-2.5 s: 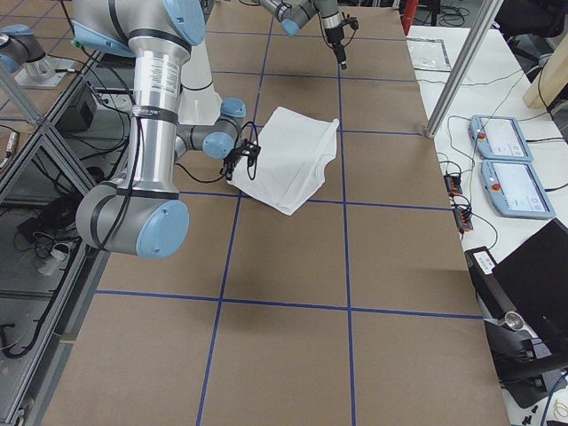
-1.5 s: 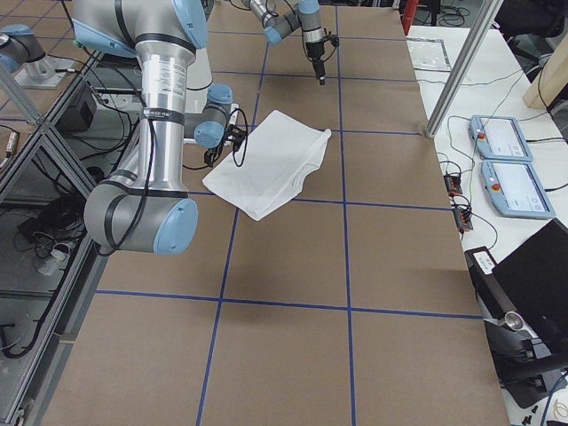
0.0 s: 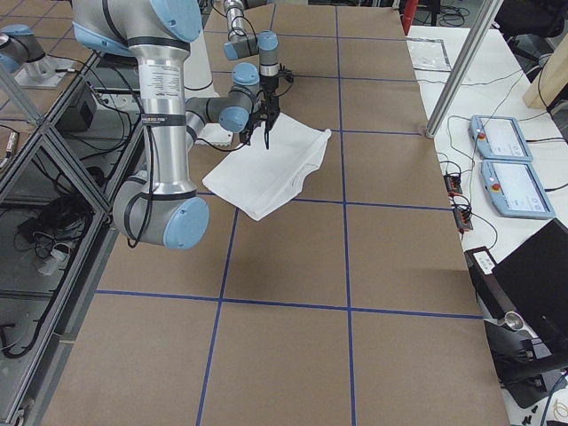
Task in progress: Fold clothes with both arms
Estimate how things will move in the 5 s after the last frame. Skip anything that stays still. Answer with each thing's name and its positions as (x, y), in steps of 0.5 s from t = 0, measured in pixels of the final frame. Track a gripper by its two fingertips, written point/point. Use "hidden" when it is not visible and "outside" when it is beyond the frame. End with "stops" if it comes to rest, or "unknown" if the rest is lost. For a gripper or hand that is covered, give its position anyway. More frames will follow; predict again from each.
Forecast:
white garment: (268, 163) (268, 163) (272, 159) (284, 147) (302, 141) (321, 134) (329, 131) stops
robot's left gripper: (269, 111)/(274, 117) (271, 115)/(274, 119) (280, 108)/(280, 109) (303, 95)/(303, 95) (343, 95)/(344, 95) (371, 103)/(371, 103) (378, 100)/(379, 102) (372, 82)/(377, 88) (350, 59)/(352, 66) (333, 48)/(333, 54) (332, 48)/(332, 54)
robot's right gripper: (258, 127)/(249, 145) (259, 127)/(249, 145) (265, 124)/(255, 142) (271, 122)/(261, 140) (276, 118)/(266, 136) (280, 115)/(271, 134) (285, 120)/(276, 138) (293, 123)/(286, 141) (287, 123)/(285, 137) (278, 130)/(282, 142) (276, 135)/(281, 145)

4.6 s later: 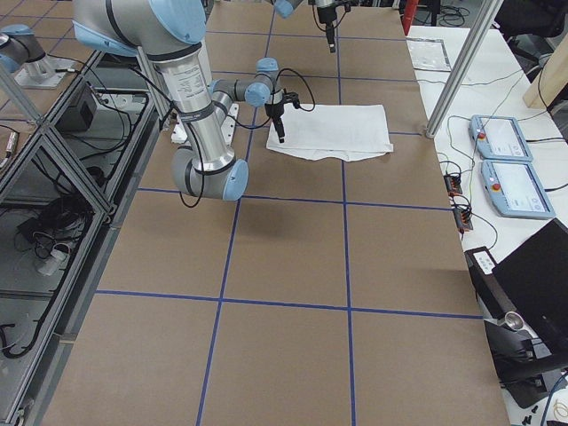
robot's right gripper: (278, 132)/(282, 143) (276, 137)/(281, 146) (275, 138)/(280, 148) (274, 137)/(280, 147) (273, 139)/(279, 149) (275, 143)/(281, 153) (273, 154)/(280, 164) (280, 148)/(286, 159) (292, 133)/(298, 144) (301, 135)/(308, 145) (304, 139)/(311, 150)

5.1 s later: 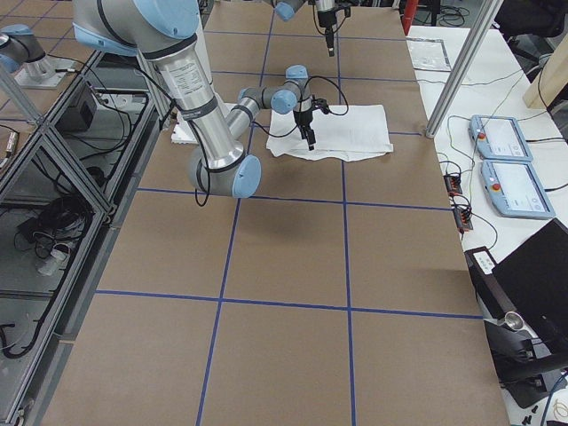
robot's left gripper: (331, 51)/(331, 58) (332, 52)/(332, 58) (330, 53)/(330, 59) (319, 63)/(320, 69) (285, 92)/(288, 100) (277, 103)/(281, 112) (277, 105)/(280, 112) (278, 107)/(280, 111) (278, 107)/(279, 108) stops
robot's right gripper: (304, 140)/(311, 150) (305, 151)/(312, 161) (306, 162)/(314, 174) (305, 149)/(313, 162) (299, 138)/(304, 154) (298, 135)/(302, 151) (298, 134)/(302, 150) (298, 134)/(302, 150) (297, 133)/(300, 149) (286, 129)/(281, 144) (279, 131)/(268, 144)

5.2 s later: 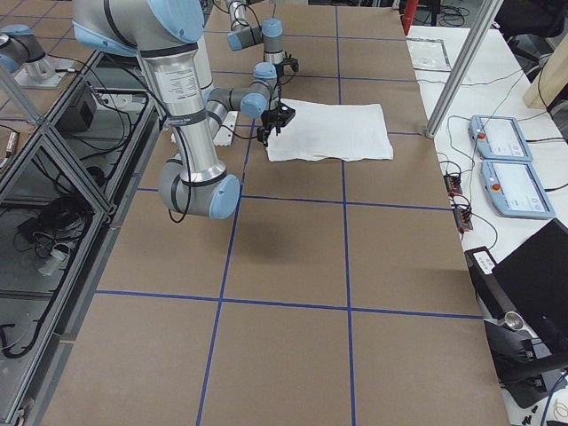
robot's right gripper: (278, 134)/(266, 146) (277, 141)/(265, 152) (276, 143)/(264, 154) (276, 143)/(264, 155) (275, 143)/(264, 155) (275, 143)/(264, 154) (277, 142)/(266, 154) (277, 141)/(266, 153) (276, 145)/(265, 156) stops

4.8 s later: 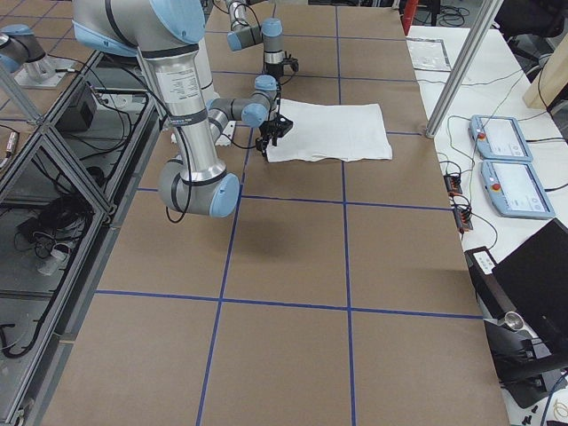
white garment: (328, 131) (327, 132) (326, 132) (326, 132) (319, 130) (313, 128) (309, 126) (312, 125) (315, 124) stops
robot's left gripper: (277, 105)/(277, 105) (277, 105)/(277, 105) (277, 105)/(277, 105) (273, 100)/(273, 100) (251, 87)/(251, 87) (253, 81)/(253, 81) (278, 74)/(278, 74) (300, 81)/(300, 82) (314, 82)/(315, 83) (323, 86)/(323, 86) (325, 86)/(326, 86)
robot's right gripper: (274, 147)/(265, 156) (271, 148)/(269, 151) (272, 145)/(271, 146) (268, 138)/(268, 139) (248, 125)/(247, 126) (255, 119)/(254, 120) (286, 114)/(285, 115) (310, 115)/(309, 116) (320, 117)/(319, 118) (326, 120)/(325, 121) (331, 121)/(328, 125)

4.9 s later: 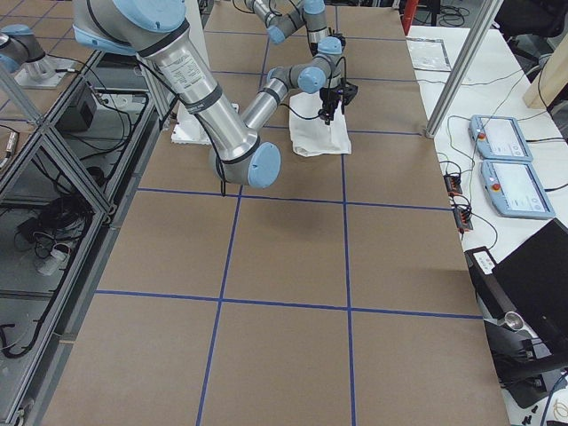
robot's left gripper: (325, 86)/(325, 86) (325, 82)/(330, 86) (325, 77)/(333, 83) (327, 69)/(333, 75) (327, 65)/(332, 71) (327, 65)/(332, 71) (326, 65)/(331, 71) (326, 65)/(331, 71) (326, 65)/(331, 71) (325, 60)/(330, 66) (333, 24)/(334, 31)
robot's right gripper: (330, 122)/(328, 124) (337, 116)/(327, 128) (338, 117)/(329, 130) (348, 122)/(340, 135) (353, 124)/(345, 135) (353, 130)/(345, 139) (347, 136)/(346, 137) (350, 136)/(350, 137) (357, 138)/(353, 141) (373, 135)/(363, 146) (376, 160)/(373, 177)

